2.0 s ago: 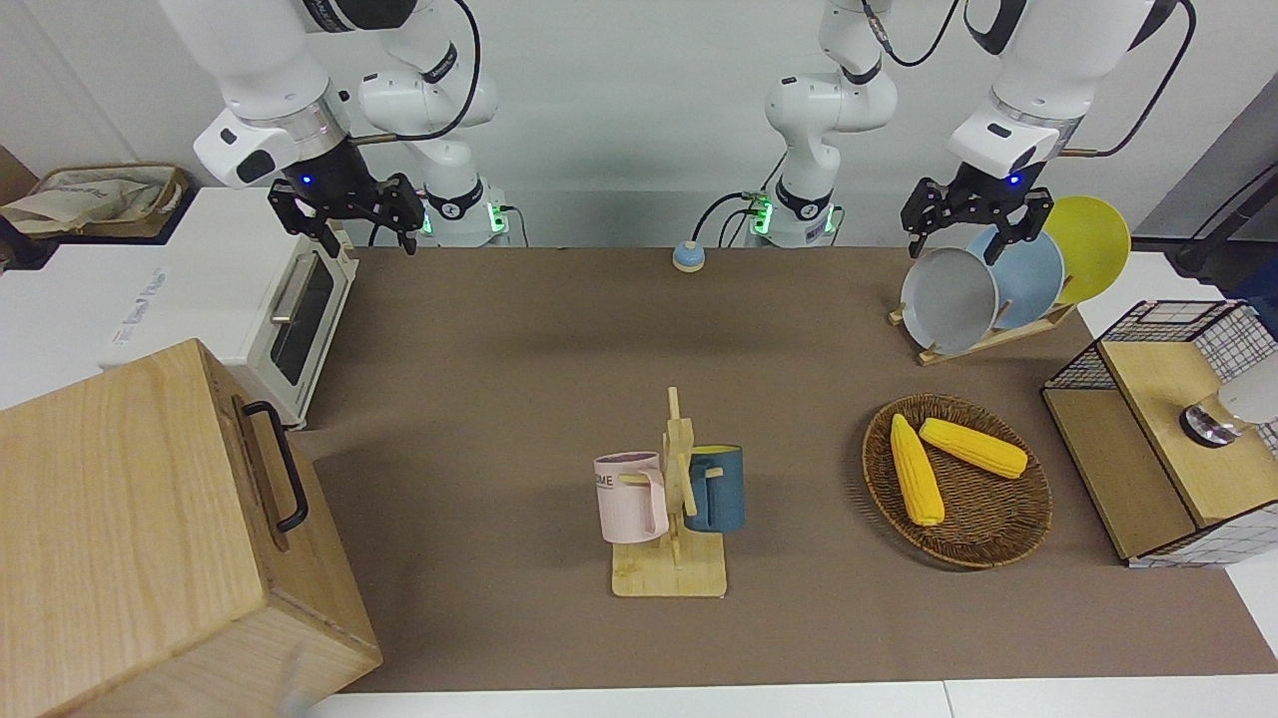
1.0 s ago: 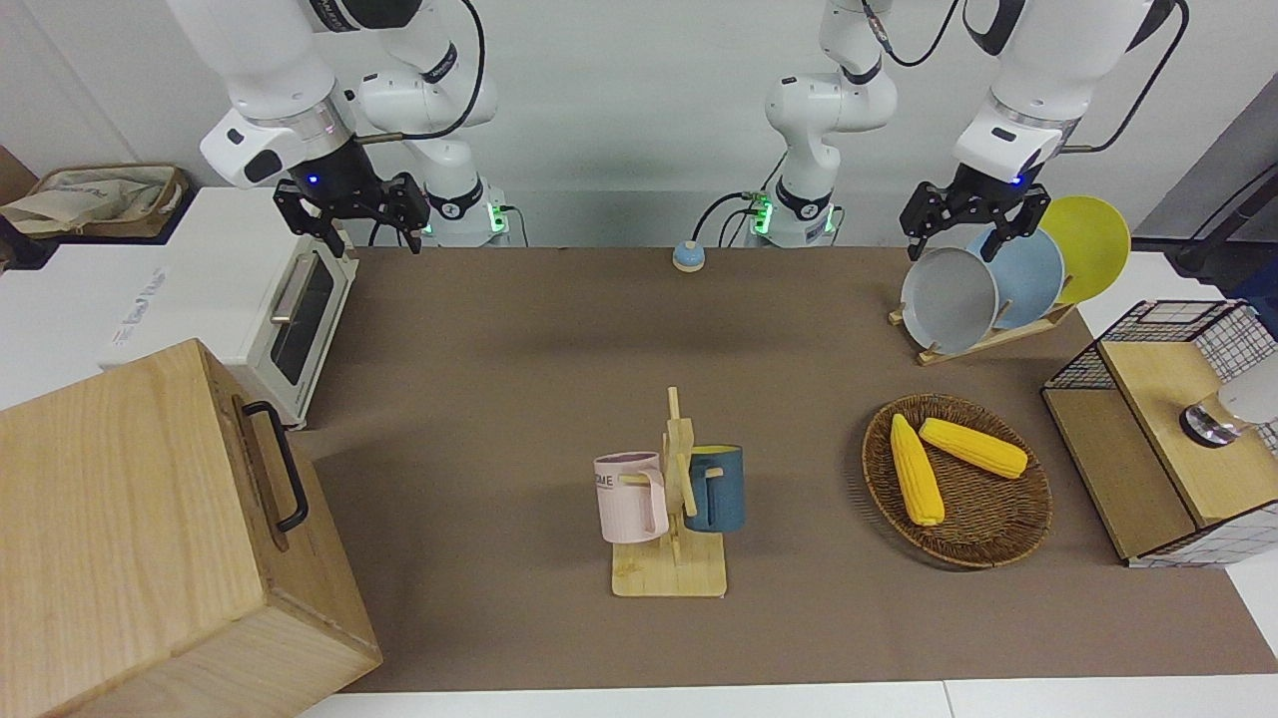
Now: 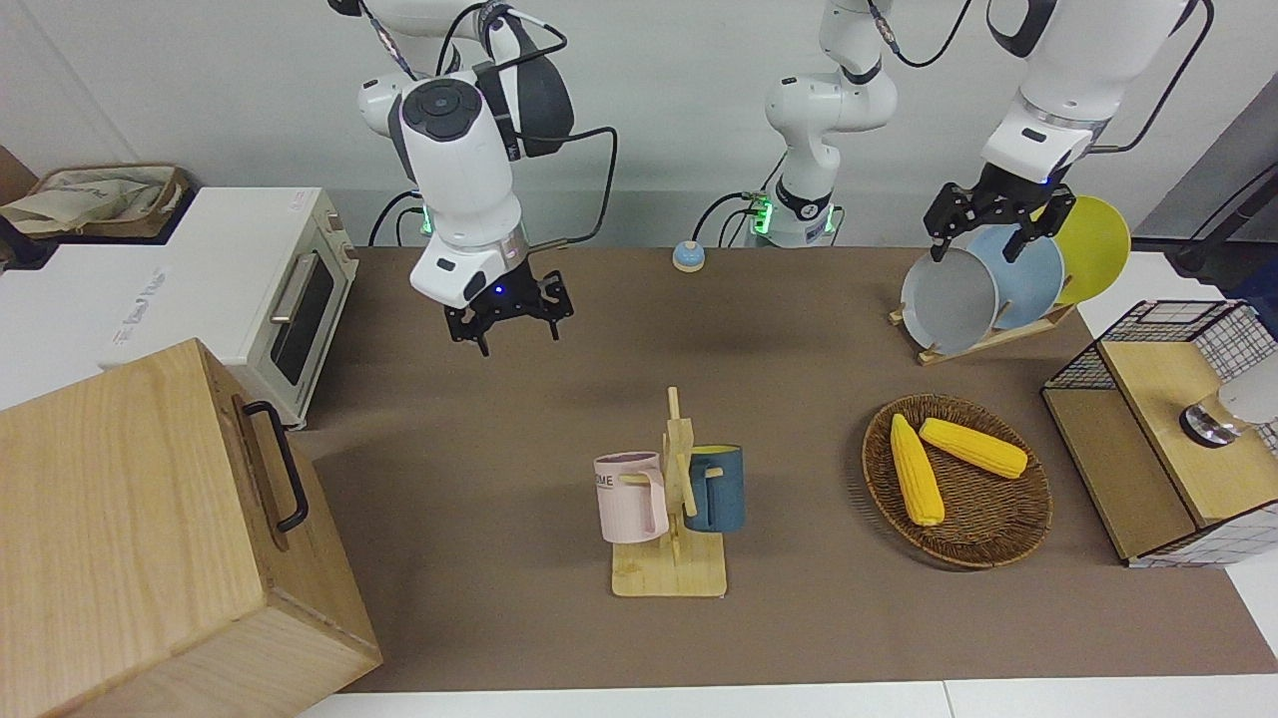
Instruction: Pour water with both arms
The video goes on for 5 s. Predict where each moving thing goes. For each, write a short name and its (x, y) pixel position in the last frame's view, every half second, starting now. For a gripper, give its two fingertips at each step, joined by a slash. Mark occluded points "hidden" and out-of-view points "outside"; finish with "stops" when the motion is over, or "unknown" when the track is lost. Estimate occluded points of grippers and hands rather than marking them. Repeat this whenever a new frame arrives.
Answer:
pink mug: (631, 497) (631, 497) (631, 497) (631, 497) (631, 497) (634, 494) (635, 491) (614, 483) (578, 471) (543, 459) (549, 431)
white bottle with metal cap: (1242, 403) (1242, 403) (1242, 403) (1242, 403) (1242, 403) (1242, 403) (1242, 403) (1247, 397) (1256, 388) (1265, 378) (1219, 343)
left gripper: (485, 355)/(557, 339) (512, 397)/(582, 377) (539, 438)/(607, 416) (557, 464)/(617, 440) (570, 479)/(617, 456) (587, 481)/(607, 467) (593, 479)/(601, 469) (573, 471)/(581, 461) (539, 459)/(547, 448) (505, 447)/(513, 435) (514, 418)/(523, 408)
right gripper: (937, 259)/(1008, 261) (1037, 267)/(1101, 273) (1138, 274)/(1193, 285) (1196, 305)/(1242, 311) (1225, 351)/(1262, 347) (1230, 384)/(1262, 381) (1225, 400)/(1257, 400) (1234, 397)/(1261, 398) (1250, 384)/(1268, 386) (1267, 371)/(1275, 375) (1207, 345)/(1227, 344)

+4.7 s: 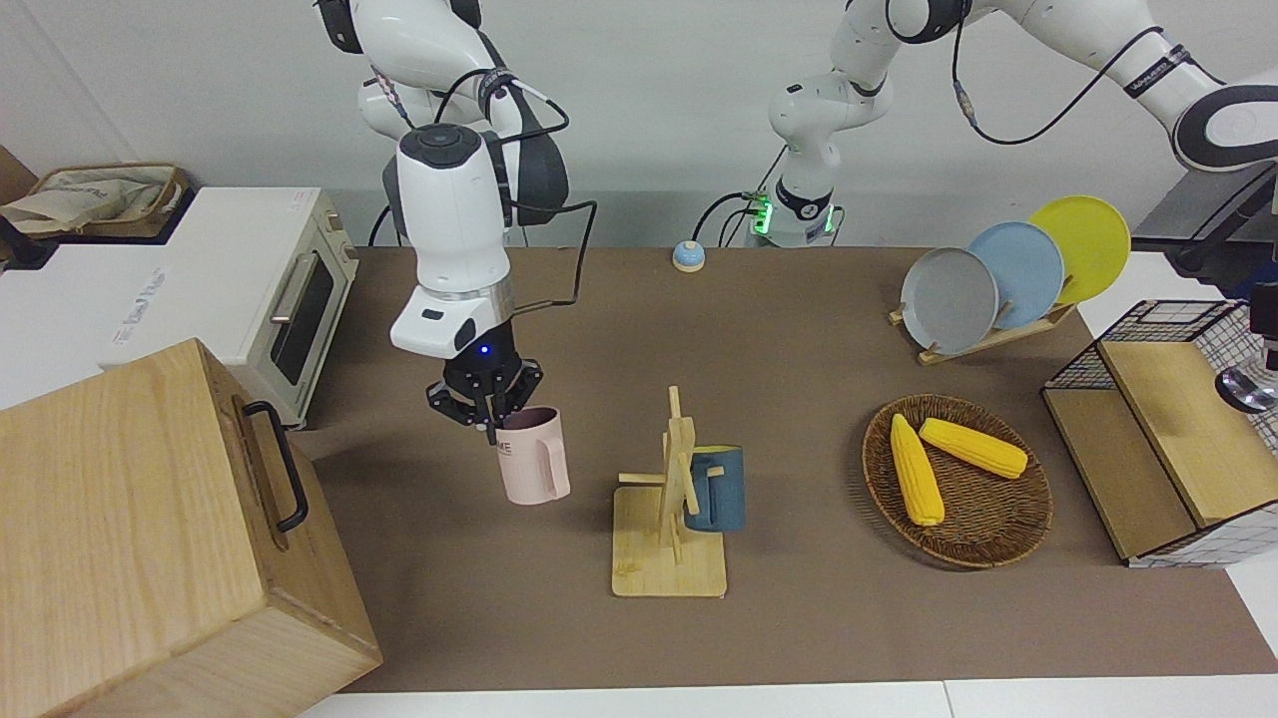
pink mug: (531, 455) (558, 419) (585, 384) (681, 353) (736, 355) (759, 359) stops
white bottle with metal cap: (1268, 375) (1194, 327) (1120, 280) (968, 283) (909, 284) (883, 287) (883, 287) (864, 282) (826, 271) (787, 260) (765, 268)
left gripper: (493, 443)/(501, 431) (525, 406)/(534, 396) (557, 370)/(567, 362) (657, 339)/(669, 333) (712, 339)/(724, 336) (731, 340)/(745, 338) (705, 324)/(750, 327) (635, 308)/(700, 313) (516, 293)/(588, 295) (397, 278)/(476, 277) (322, 261)/(402, 259)
right gripper: (1272, 367)/(1276, 371) (1175, 333)/(1202, 330) (1077, 300)/(1126, 289) (936, 301)/(982, 291) (879, 298)/(925, 292) (853, 301)/(897, 295) (853, 301)/(897, 295) (835, 295)/(880, 289) (799, 281)/(844, 277) (762, 268)/(808, 265) (740, 274)/(787, 272)

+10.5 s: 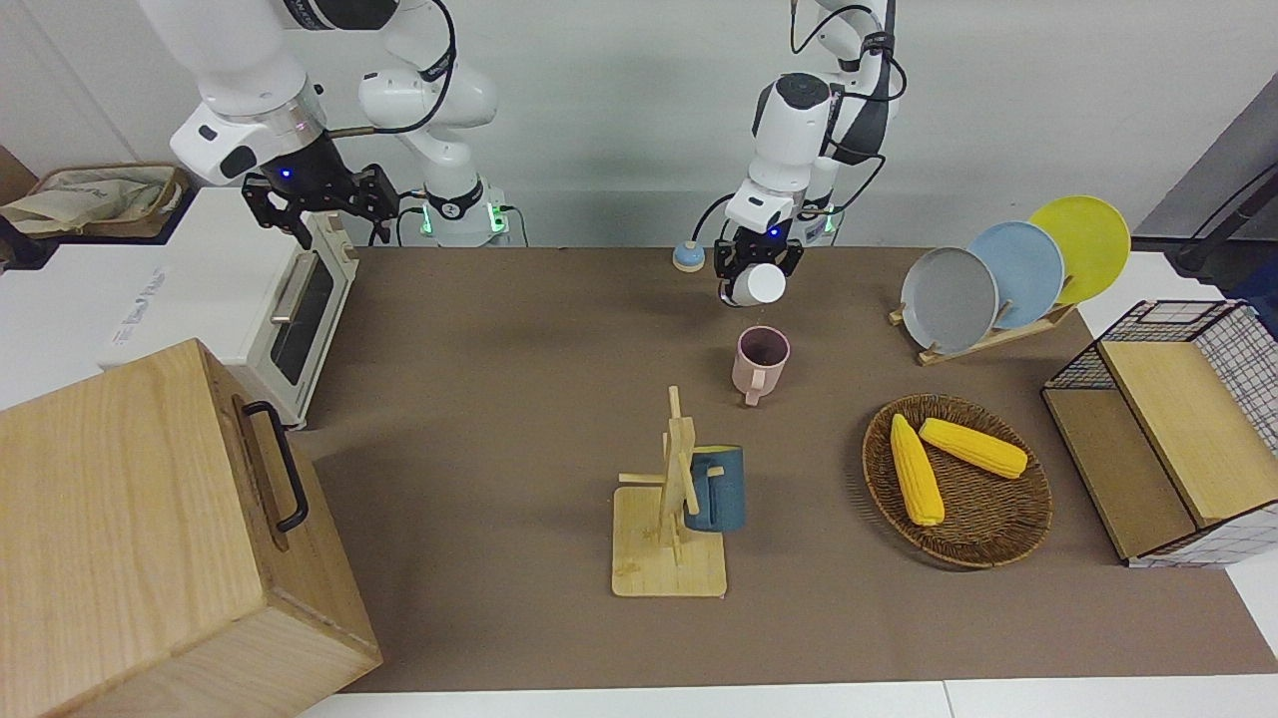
white bottle with metal cap: (755, 285) (784, 288) (863, 301) (1013, 283) (1166, 283) (1231, 311) (1239, 350) (1243, 370) (1243, 375) stops
right gripper: (729, 293)/(779, 289) (758, 296)/(806, 292) (835, 313)/(881, 307) (977, 303)/(1025, 294) (1133, 301)/(1177, 293) (1206, 322)/(1246, 318) (1224, 355)/(1260, 352) (1231, 372)/(1265, 370) (1229, 377)/(1264, 375) (1224, 380)/(1261, 378) (1220, 383)/(1258, 381)

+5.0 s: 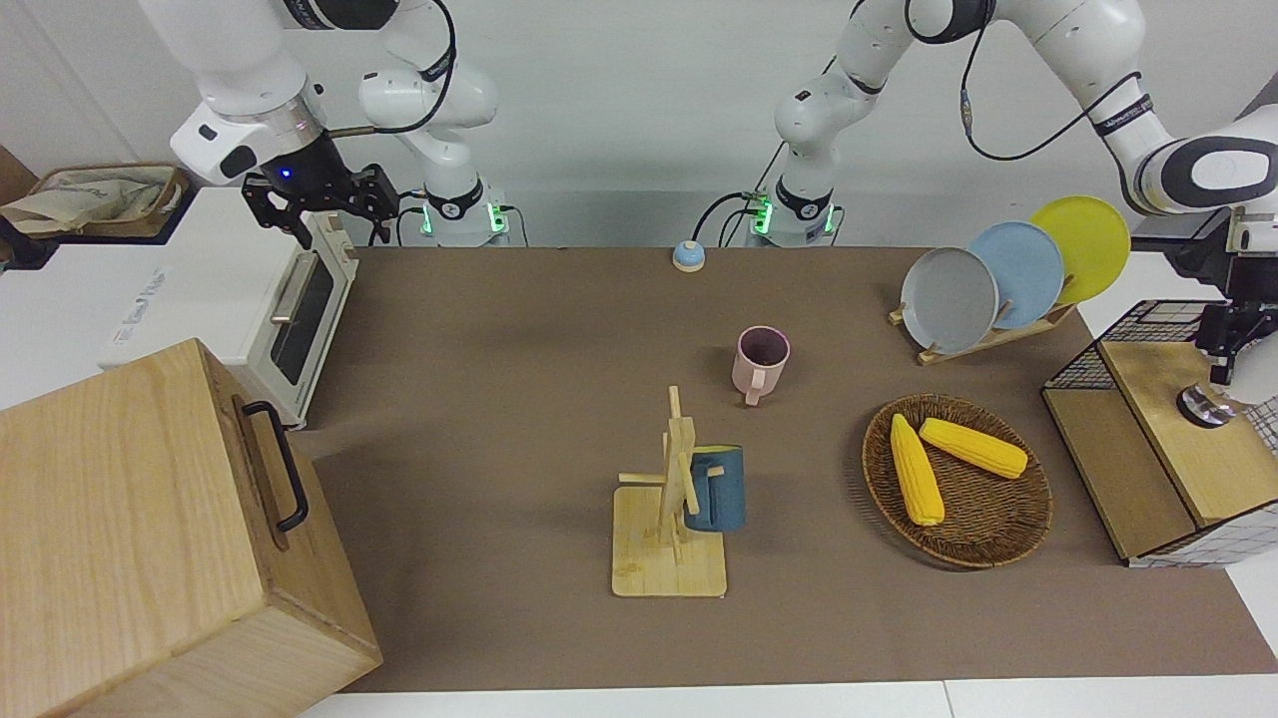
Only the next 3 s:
right gripper: (1220, 383)/(1258, 381) (1209, 366)/(1269, 355) (1198, 327)/(1266, 332) (1143, 312)/(1213, 318) (1076, 304)/(1146, 309) (983, 308)/(1051, 316) (949, 293)/(1020, 301)

